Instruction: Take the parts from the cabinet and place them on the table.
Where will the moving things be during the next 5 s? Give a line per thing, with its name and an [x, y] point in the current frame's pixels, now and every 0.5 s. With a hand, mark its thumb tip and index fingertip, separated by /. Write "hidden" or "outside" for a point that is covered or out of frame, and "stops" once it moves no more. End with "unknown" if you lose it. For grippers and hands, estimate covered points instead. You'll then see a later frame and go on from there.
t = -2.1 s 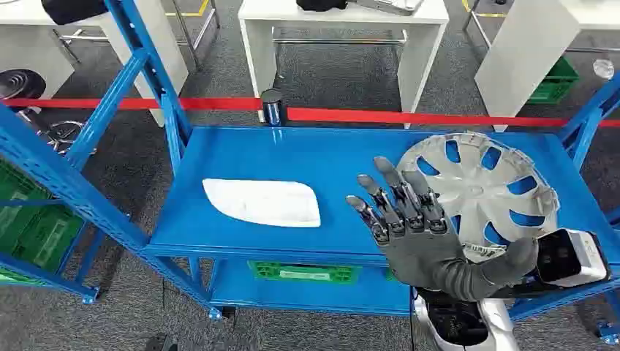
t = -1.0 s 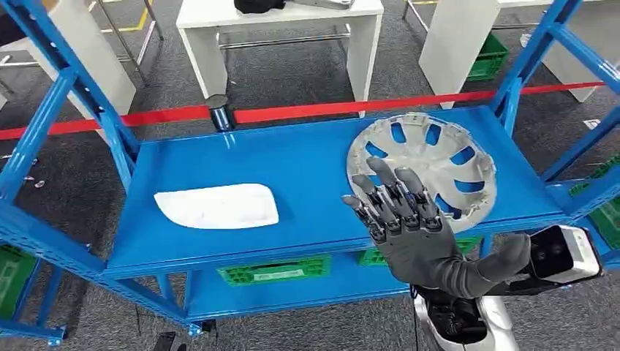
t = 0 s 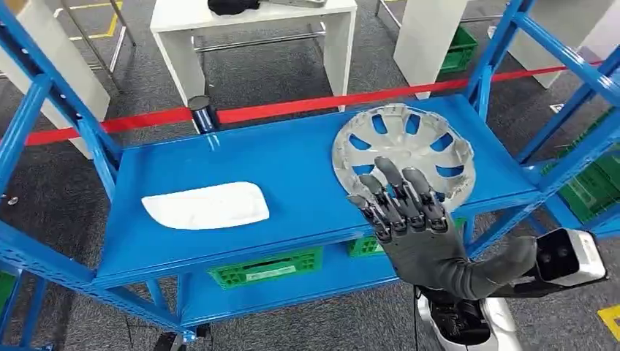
silver plastic hubcap: [403, 160] [392, 155] [390, 153] [387, 151] [394, 149] [387, 145] [383, 144] stops
right robot hand: [529, 241]/[410, 170] [480, 251]/[380, 160] [417, 236]/[366, 152] [354, 220]/[352, 144] [343, 214]/[349, 144] [353, 200]/[354, 140] [362, 201]/[359, 146] [370, 206]/[364, 154] [391, 208]/[381, 158] [396, 205]/[387, 163] [398, 201]/[389, 167]

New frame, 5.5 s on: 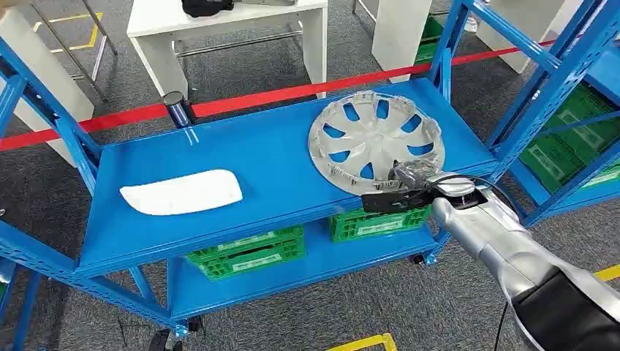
silver plastic hubcap: [376, 143] [386, 140] [396, 136] [414, 58] [444, 12] [453, 2] [423, 14] [389, 52] [339, 110] [326, 125] [306, 163]
right robot hand: [399, 198]/[391, 172] [402, 194]/[394, 169] [405, 190]/[397, 167] [409, 124]/[412, 107] [428, 85]/[438, 56] [490, 109]/[463, 85] [515, 169]/[455, 138] [493, 215]/[429, 180] [464, 262]/[396, 231] [459, 279]/[388, 249] [451, 321]/[380, 291]

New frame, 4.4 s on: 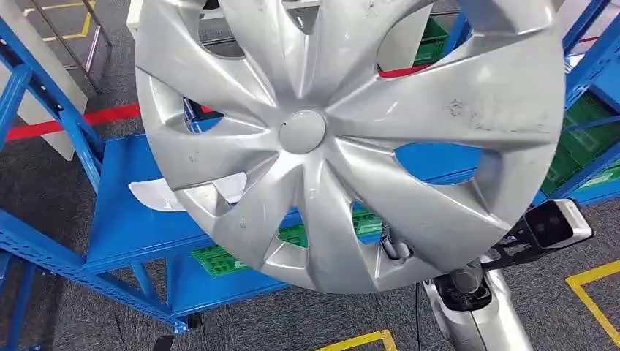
silver plastic hubcap: [331, 116] [305, 161] [310, 173] [312, 179] [313, 180] [314, 180] [325, 176] [335, 172] [340, 172] [344, 172] [347, 174]
right robot hand: [461, 270]/[390, 239] [450, 318]/[380, 289] [453, 331]/[383, 300] [454, 336]/[384, 305] [455, 337]/[385, 306] [455, 338]/[386, 306] [462, 338]/[391, 302] [467, 338]/[396, 299] [469, 339]/[398, 299] stops

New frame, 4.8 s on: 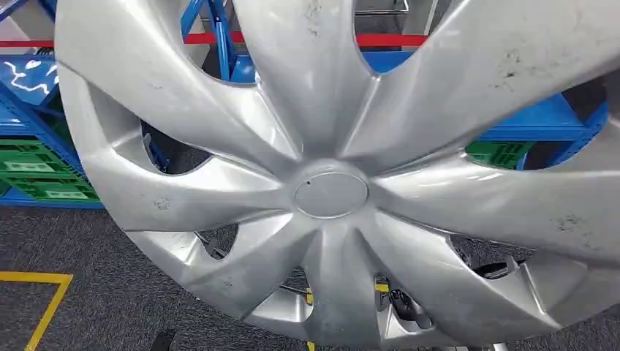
silver plastic hubcap: [347, 173] [347, 177] [346, 176] [351, 175] [358, 173] [355, 175] [351, 177] [350, 180] [351, 181] [358, 182] [363, 181]
right robot hand: [471, 342]/[401, 301] [472, 345]/[401, 305] [471, 344]/[401, 305] [475, 345]/[404, 304] [480, 344]/[408, 303] [478, 345]/[406, 304] [476, 345]/[405, 306] [476, 346]/[405, 307] [476, 347]/[406, 308] [480, 348]/[409, 309] [482, 348]/[411, 309]

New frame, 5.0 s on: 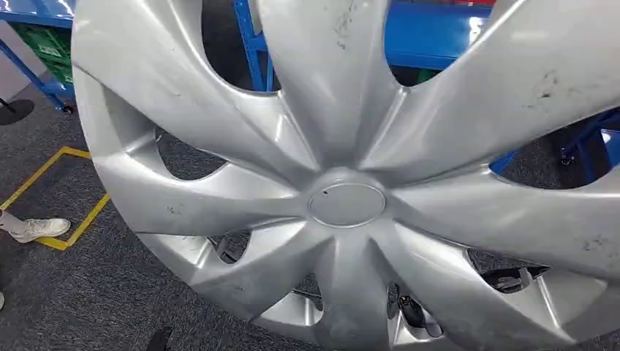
silver plastic hubcap: [363, 181] [365, 182] [362, 183] [361, 187] [358, 190] [354, 191] [346, 191] [338, 193] [332, 195] [329, 197] [327, 197]
right robot hand: [482, 348]/[411, 309] [484, 348]/[412, 309] [484, 349]/[412, 310] [484, 350]/[413, 314] [483, 350]/[413, 316] [481, 350]/[411, 315] [478, 350]/[408, 315] [473, 350]/[404, 315] [470, 350]/[401, 316] stops

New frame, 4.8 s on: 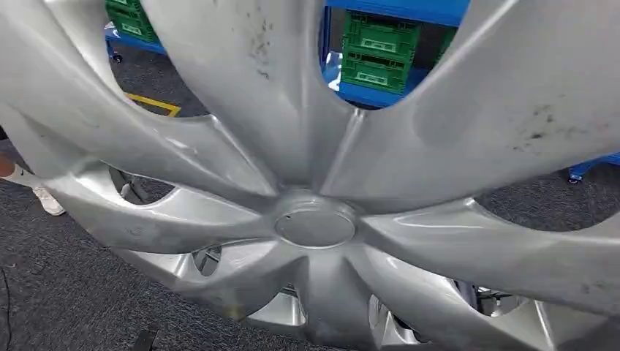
silver plastic hubcap: [327, 199] [326, 195] [324, 192] [321, 192] [331, 189] [350, 181] [367, 175] [374, 171] stops
right robot hand: [467, 350]/[399, 318] [463, 350]/[395, 317] [459, 350]/[391, 317] [455, 350]/[387, 317] [463, 349]/[393, 314] [475, 347]/[403, 310] [484, 343]/[412, 305] [488, 341]/[416, 304] stops

